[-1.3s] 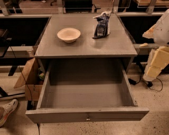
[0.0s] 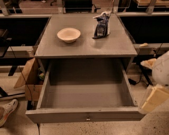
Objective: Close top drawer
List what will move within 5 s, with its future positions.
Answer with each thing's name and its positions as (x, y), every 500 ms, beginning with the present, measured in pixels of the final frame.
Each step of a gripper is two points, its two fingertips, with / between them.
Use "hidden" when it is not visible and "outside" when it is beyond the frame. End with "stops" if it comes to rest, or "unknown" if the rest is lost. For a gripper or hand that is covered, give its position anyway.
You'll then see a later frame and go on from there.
gray wooden drawer: (87, 89) (87, 89) (87, 89) (87, 89) (87, 89) (87, 88) (87, 86) (87, 85) (87, 83) (87, 80) (87, 79)
gripper with yellow fingers: (141, 63)/(142, 112) (141, 85)/(138, 127) (135, 107)/(131, 131) (124, 125)/(124, 130) (116, 126)/(116, 127) (110, 121)/(110, 123) (107, 115)/(107, 117) (107, 110)/(105, 117) (109, 104)/(104, 120) (112, 98)/(105, 124) (110, 96)/(104, 119)

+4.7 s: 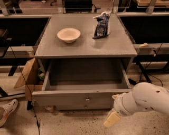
gray wooden drawer: (87, 79) (87, 78) (86, 78) (86, 77) (86, 77) (87, 75) (87, 72) (87, 71) (86, 69) (86, 68) (86, 66)
gripper with yellow fingers: (113, 96)/(105, 126) (109, 96)/(104, 115) (105, 96)/(103, 104) (102, 95)/(102, 97) (103, 94)/(103, 95) (105, 90)/(102, 99) (107, 86)/(101, 103) (106, 84)/(100, 101) (100, 86)/(99, 89) (98, 78)/(98, 80) (97, 74)/(97, 76)

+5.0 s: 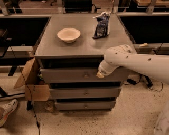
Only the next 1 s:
gripper with yellow fingers: (97, 74)/(97, 76) (100, 77)/(100, 78) (103, 82)/(104, 84)

